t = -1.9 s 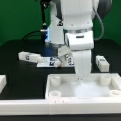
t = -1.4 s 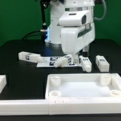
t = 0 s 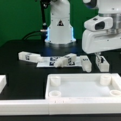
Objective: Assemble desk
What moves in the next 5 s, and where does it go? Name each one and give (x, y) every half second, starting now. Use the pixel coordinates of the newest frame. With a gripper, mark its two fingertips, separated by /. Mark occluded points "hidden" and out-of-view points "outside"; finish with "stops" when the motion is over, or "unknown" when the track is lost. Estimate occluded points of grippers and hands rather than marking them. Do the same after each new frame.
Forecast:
white desk leg: (103, 64) (103, 64) (103, 64) (103, 64) (103, 64) (104, 64) (107, 58) (111, 51) (113, 42) (114, 45) (115, 52)
gripper: (103, 62)/(119, 59) (101, 59)/(118, 56) (101, 60)/(118, 59) (99, 62)/(116, 62) (99, 63)/(115, 63) (99, 64)/(112, 64) (104, 60)/(111, 60) (108, 48)/(116, 47) (109, 40)/(118, 37) (109, 43)/(119, 41) (107, 42)/(117, 41)

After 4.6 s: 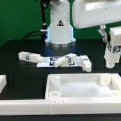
white desk leg: (114, 47) (115, 54) (118, 60) (118, 65) (118, 68) (117, 72) (117, 73) (117, 73) (116, 74) (116, 74) (117, 73)
gripper: (109, 41)/(120, 39) (106, 43)/(117, 41) (113, 52)/outside (113, 55)/outside (113, 59)/outside (112, 63)/outside (113, 65)/outside (109, 65)/outside (109, 64)/outside (108, 64)/outside (112, 62)/outside

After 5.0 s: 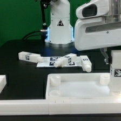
white desk leg: (117, 73) (116, 73) (116, 74) (115, 74) (116, 74) (116, 74) (116, 75) (115, 75) (116, 75) (117, 75) (117, 75)
gripper: (112, 62)/outside (114, 62)/outside (117, 61)/outside (112, 61)/outside (110, 60)/outside (105, 67)/outside (111, 65)/outside (109, 64)/(118, 65) (114, 63)/(119, 65) (115, 61)/outside (108, 62)/outside

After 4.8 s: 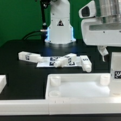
gripper: (109, 61)/outside (106, 63)/outside (112, 63)/outside (115, 62)/outside (112, 62)/outside (104, 63)/outside (105, 63)/outside (112, 62)/outside (111, 60)/(118, 63) (117, 61)/(117, 64) (111, 60)/outside

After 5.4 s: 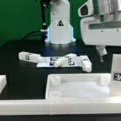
white desk leg: (117, 76) (117, 77) (117, 77) (117, 77) (117, 77) (117, 77) (117, 77) (117, 77) (117, 77) (117, 77) (112, 77)
white desk top: (83, 88) (83, 88) (83, 88) (82, 88) (82, 88) (83, 88) (83, 88) (83, 88) (83, 88) (83, 88) (80, 87)
gripper: (107, 61)/outside (107, 63)/outside (112, 63)/outside (117, 62)/outside (119, 62)/outside (110, 61)/outside (107, 63)/outside (113, 64)/outside (114, 62)/outside (117, 62)/outside (119, 63)/(117, 66)

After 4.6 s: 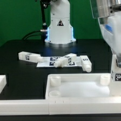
white desk leg: (117, 77) (111, 77) stops
white desk top: (83, 88) (80, 86) stops
gripper: (118, 62)/outside (119, 63)/(117, 66) outside outside (120, 41)/outside (107, 50)/outside (103, 53)/outside (93, 57)/(113, 55) (88, 60)/(106, 57) (79, 62)/(97, 60) (81, 67)/(98, 66)

